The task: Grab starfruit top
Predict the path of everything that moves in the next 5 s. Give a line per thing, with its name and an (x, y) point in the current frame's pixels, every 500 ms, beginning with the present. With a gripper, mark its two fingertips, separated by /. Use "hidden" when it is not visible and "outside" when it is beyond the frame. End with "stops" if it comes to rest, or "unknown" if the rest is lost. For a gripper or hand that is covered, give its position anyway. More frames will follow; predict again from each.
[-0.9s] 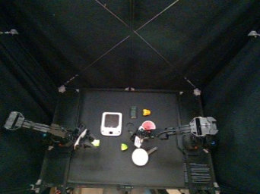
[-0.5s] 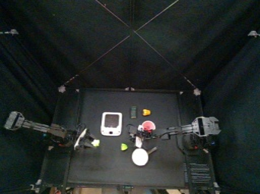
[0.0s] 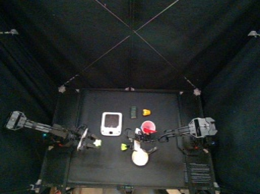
robot's left gripper: (100, 141)/(96, 149) (101, 139)/(98, 147) (101, 138)/(98, 146) (101, 137)/(99, 145) stops
robot's right gripper: (126, 147)/(127, 138) (125, 152)/(124, 142) (123, 153)/(123, 144) (122, 153)/(122, 144) (122, 151)/(122, 144) (124, 150)/(124, 143) (125, 151)/(125, 143) stops

